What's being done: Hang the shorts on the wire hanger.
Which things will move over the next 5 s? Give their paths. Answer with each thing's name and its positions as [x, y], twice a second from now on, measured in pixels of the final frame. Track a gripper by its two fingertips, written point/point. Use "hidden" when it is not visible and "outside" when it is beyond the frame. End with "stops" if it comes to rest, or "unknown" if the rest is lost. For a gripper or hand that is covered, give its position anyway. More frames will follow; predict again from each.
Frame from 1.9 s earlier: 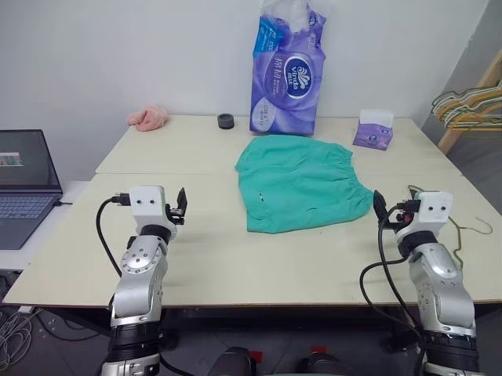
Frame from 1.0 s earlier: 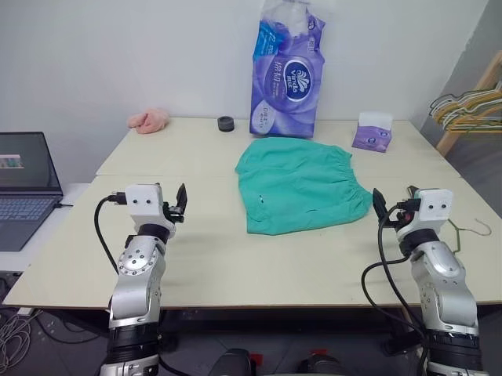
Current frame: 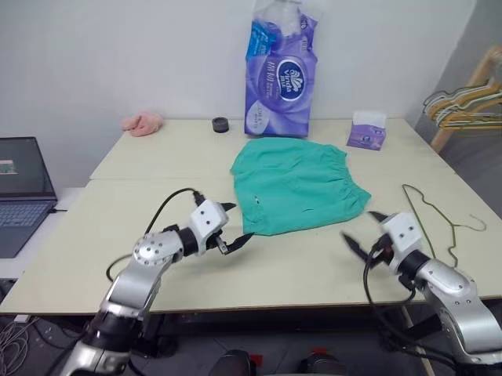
green shorts: [294, 186] [286, 186] [283, 184] [279, 178] [276, 176] [268, 180] [267, 188] [269, 223] [267, 240] stops
olive green wire hanger: [440, 222] [431, 219] [426, 216] [421, 214] [418, 211] [413, 209] stops
left gripper: [237, 205]/[255, 233] [253, 216]/[260, 241] [254, 220]/[257, 226] [246, 206]/[247, 209] [243, 198]/[245, 200] [228, 206]/[230, 209] [229, 223]/[230, 228] [215, 291]/[218, 298] [212, 319]/[215, 327] [214, 311]/[215, 319] [219, 305]/[217, 313]
right gripper: [341, 233]/[367, 211] [319, 270]/[336, 237] [331, 251]/[346, 220] [346, 216]/[351, 189] [331, 205]/[332, 182] [327, 197]/[328, 189] [332, 202]/[332, 199] [355, 239]/[355, 236] [361, 259]/[360, 253] [352, 264]/[347, 251] [341, 259]/[338, 251]

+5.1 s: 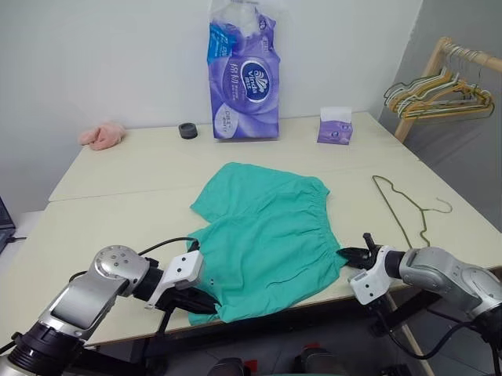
green shorts: [264, 241] [272, 247] [285, 255] [286, 256] [284, 257] [282, 259] [282, 260] [282, 261] [280, 258] stops
olive green wire hanger: [409, 210] [412, 210] [411, 209] [412, 209] [412, 209] [413, 209] [417, 210] [416, 211] [337, 196] [295, 201] [292, 203]
left gripper: [220, 304]/[217, 312] [231, 309]/[229, 318] [235, 320]/[232, 327] [243, 308]/[240, 339] [259, 254]/[262, 293] [278, 205]/[290, 240] [285, 204]/[297, 239] [286, 201]/[300, 237] [236, 163]/[254, 186] [238, 219]/[246, 240] [239, 231]/[244, 246]
right gripper: [339, 258]/[336, 251] [348, 263]/[347, 261] [360, 274]/[358, 272] [381, 275]/[373, 247] [402, 244]/[414, 215] [412, 225]/[437, 211] [417, 238]/[428, 231] [417, 248]/[420, 245] [375, 210]/[376, 206] [343, 197]/[342, 193] [339, 197]/[338, 194]

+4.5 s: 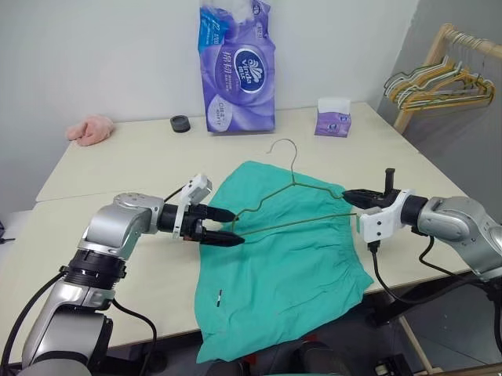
olive green wire hanger: [295, 201] [292, 203] [289, 204] [287, 204] [285, 208] [283, 213] [282, 216] [290, 217] [297, 222] [300, 227] [305, 230]
left gripper: [238, 219]/[246, 240] [239, 231]/[244, 246] [240, 244]/[242, 251] [242, 249]/[243, 251] [246, 247]/[247, 251] [248, 245]/[250, 254] [250, 248]/[250, 252] [254, 239]/[254, 242] [257, 236]/[257, 239] [258, 239]/[258, 242] [263, 241]/[263, 244]
right gripper: [343, 197]/[342, 193] [339, 197]/[338, 194] [335, 198]/[334, 195] [333, 198]/[332, 195] [332, 202]/[331, 199] [329, 206]/[328, 203] [329, 209]/[328, 206] [344, 231]/[345, 214] [352, 248]/[355, 223] [356, 253]/[361, 225] [350, 257]/[358, 225]

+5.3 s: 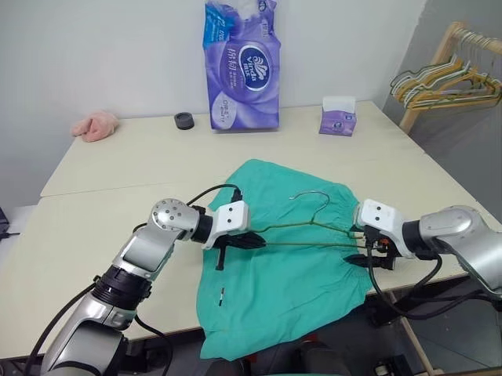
green shorts: [281, 256] [281, 256] [281, 256] [282, 255] [280, 255] [278, 255] [278, 255] [278, 253] [275, 250] [272, 255] [268, 260]
olive green wire hanger: [308, 230] [316, 226] [324, 222] [350, 223] [378, 229] [386, 231] [372, 222] [359, 208] [337, 191] [322, 200] [307, 209]
left gripper: [265, 241]/[265, 244] [260, 226]/[263, 235] [255, 210]/[261, 226] [247, 200]/[256, 217] [258, 205]/[266, 224] [262, 205]/[269, 225] [257, 199]/[264, 219] [256, 190]/[264, 209] [249, 174]/[262, 193] [253, 191]/[261, 204] [257, 209]/[260, 216]
right gripper: [343, 258]/[350, 229] [347, 260]/[352, 241] [352, 261]/[355, 253] [375, 268]/[377, 264] [399, 281]/[402, 277] [407, 284]/[409, 280] [391, 270]/[394, 266] [375, 250]/[377, 246] [352, 227]/[354, 224] [344, 228]/[346, 224] [336, 228]/[338, 225]

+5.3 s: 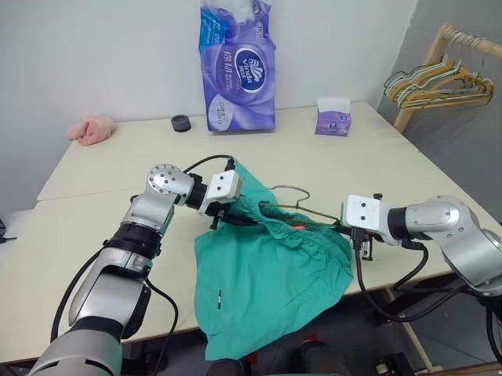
green shorts: [266, 262] [266, 264] [267, 265] [266, 264] [268, 263] [270, 262] [273, 261] [279, 259] [299, 251] [304, 251] [307, 253]
olive green wire hanger: [298, 215] [295, 215] [300, 216] [296, 213] [296, 213] [291, 214] [278, 227] [282, 227] [301, 222] [309, 222] [312, 223]
left gripper: [260, 219]/[259, 223] [258, 221]/[257, 225] [261, 221]/[261, 225] [259, 219]/[258, 223] [259, 219]/[258, 223] [254, 220]/[253, 224] [238, 231]/[237, 235] [242, 228]/[241, 232] [263, 226]/[262, 230] [271, 226]/[270, 230] [273, 228]/[272, 231]
right gripper: [332, 229]/[333, 225] [339, 230]/[340, 220] [373, 247]/[378, 213] [352, 272]/[372, 246] [331, 269]/[350, 252] [341, 262]/[344, 260] [349, 254]/[352, 251] [348, 249]/[352, 245] [329, 230]/[335, 220] [365, 254]/[377, 219] [352, 244]/[361, 218]

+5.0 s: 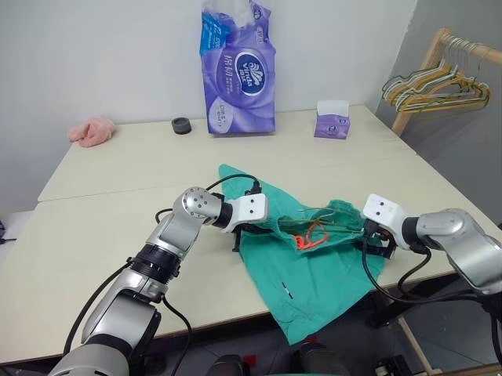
green shorts: [307, 253] [307, 253] [308, 252] [314, 255] [313, 256] [315, 258] [314, 256] [325, 250] [401, 226] [474, 210] [493, 213]
olive green wire hanger: [312, 223] [313, 222] [315, 218] [319, 218] [320, 220] [323, 222] [324, 213] [351, 203] [419, 195] hidden hidden
left gripper: [273, 228]/[272, 231] [273, 226]/[273, 230] [269, 215]/[270, 223] [246, 208]/[251, 229] [251, 211]/[253, 220] [248, 206]/[249, 216] [247, 186]/[253, 202] [250, 171]/[260, 194] [296, 189]/[304, 217] [343, 187]/[350, 223] [360, 177]/[366, 216]
right gripper: [352, 244]/[361, 218] [349, 234]/[351, 230] [353, 235]/[355, 231] [364, 243]/[366, 239] [364, 250]/[366, 246] [359, 254]/[362, 250] [359, 247]/[361, 243] [374, 242]/[377, 239] [421, 241]/[424, 238] outside outside

